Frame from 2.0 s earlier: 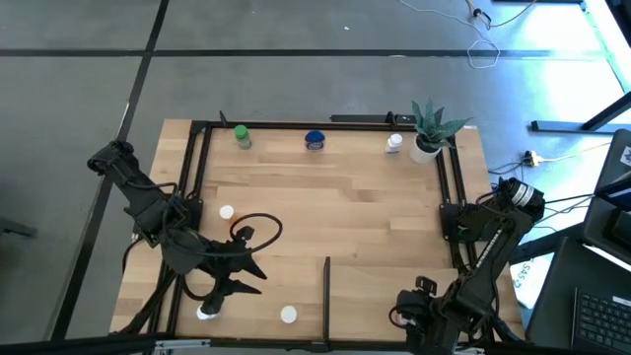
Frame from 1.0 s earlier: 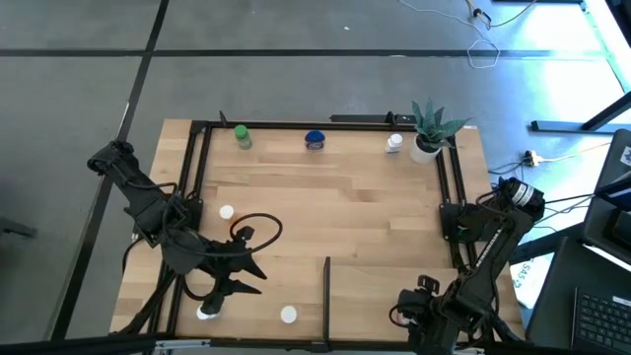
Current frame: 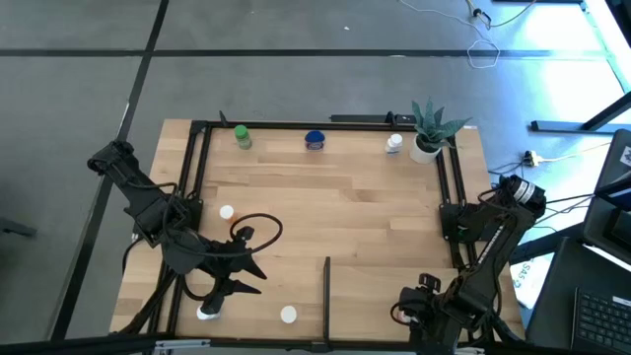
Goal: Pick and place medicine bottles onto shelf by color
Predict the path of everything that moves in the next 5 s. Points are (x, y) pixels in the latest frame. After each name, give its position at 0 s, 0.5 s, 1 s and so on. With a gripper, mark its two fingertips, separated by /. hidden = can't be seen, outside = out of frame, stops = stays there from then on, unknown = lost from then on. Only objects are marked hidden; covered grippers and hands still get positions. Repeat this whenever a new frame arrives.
robot's left gripper: (266, 280)/(261, 293) (266, 280)/(261, 293) (265, 279)/(260, 292) (256, 279)/(253, 291) (232, 292)/(231, 302) (215, 298)/(219, 307) (216, 299)/(220, 307) (205, 307)/(210, 316) stops
robot's right gripper: (406, 324)/(409, 308) (406, 324)/(409, 308) (410, 316)/(413, 299) (390, 288)/(394, 270) (371, 260)/(376, 241) (366, 248)/(371, 229) (361, 253)/(363, 235) (360, 259)/(360, 240) (365, 290)/(357, 271) stops

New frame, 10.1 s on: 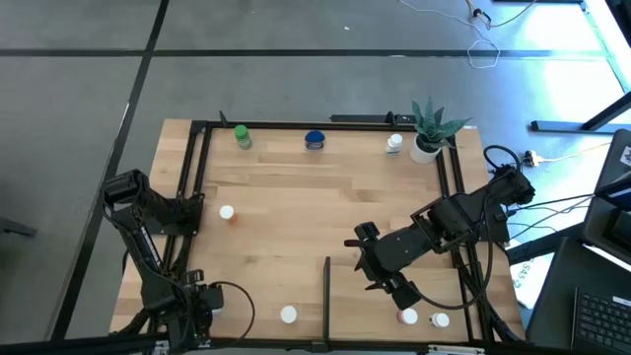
white bottle with blue label: (210, 310) (215, 307) (224, 301) (242, 280) (259, 259) (277, 240) (297, 223) (319, 206) (336, 231) (341, 234) (342, 233)
robot's left gripper: (208, 303)/(209, 315) (212, 303)/(214, 314) (222, 297)/(224, 308) (239, 272)/(239, 285) (259, 253)/(259, 266) (277, 234)/(277, 247) (291, 202)/(290, 216) (320, 200)/(319, 214) (337, 228)/(336, 242) stops
robot's right gripper: (366, 289)/(356, 271) (366, 289)/(356, 271) (366, 289)/(356, 271) (366, 289)/(356, 271) (360, 292)/(351, 273) (355, 288)/(347, 269) (349, 241)/(352, 221) (376, 226)/(379, 205) (389, 235)/(389, 215) (371, 245)/(372, 226) (356, 239)/(359, 221)

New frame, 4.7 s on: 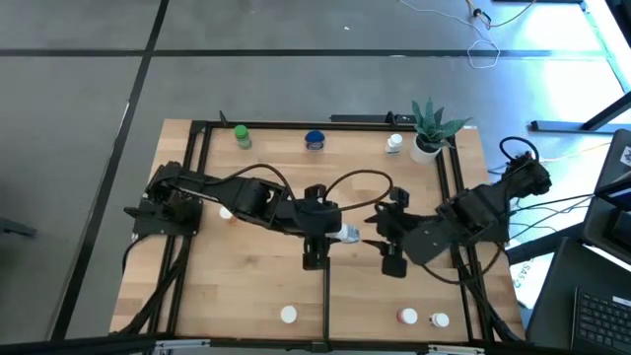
robot's right gripper: (362, 240)/(365, 222) (352, 241)/(354, 223) (346, 242)/(347, 224) (341, 247)/(342, 229) (339, 247)/(340, 229) (339, 244)/(339, 230) (339, 245)/(339, 231) (339, 244)/(339, 230) (339, 244)/(339, 230) (340, 244)/(340, 230) (347, 237)/(347, 223)

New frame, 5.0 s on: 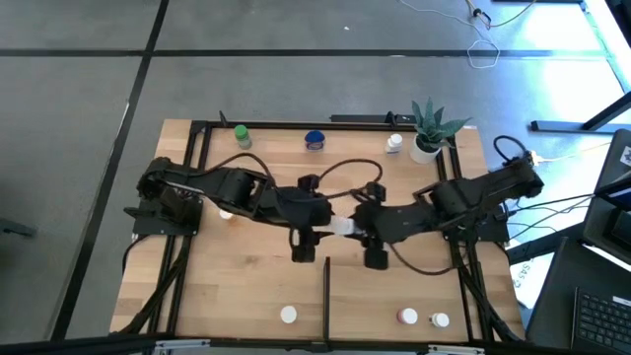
white bottle with blue label: (346, 226) (370, 227) (392, 226) (378, 251) (366, 267) (358, 280) (356, 288) (354, 296) (353, 303) (352, 307) (351, 312)
robot's left gripper: (335, 216)/(334, 233) (322, 209)/(322, 228) (317, 214)/(317, 233) (317, 215)/(316, 234) (312, 213)/(312, 232) (309, 213)/(310, 231) (309, 213)/(310, 231) (309, 213)/(310, 231) (310, 207)/(312, 225) stops
robot's right gripper: (347, 237)/(347, 223) (367, 237)/(368, 222) (388, 235)/(390, 220) (376, 262)/(375, 248) (362, 279)/(361, 266) (357, 286)/(357, 273) (355, 287)/(356, 275) (355, 302)/(355, 290) (354, 312)/(354, 299) (352, 316)/(351, 304) (352, 321)/(351, 308)

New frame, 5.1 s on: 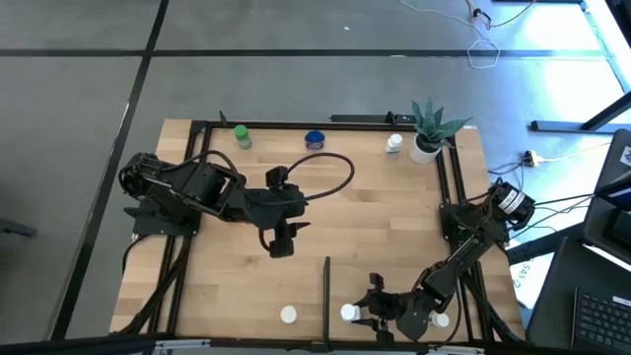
robot's left gripper: (310, 205)/(311, 223) (309, 205)/(310, 223) (309, 205)/(310, 223) (309, 205)/(310, 223) (309, 209)/(310, 227) (305, 232)/(302, 249) stops

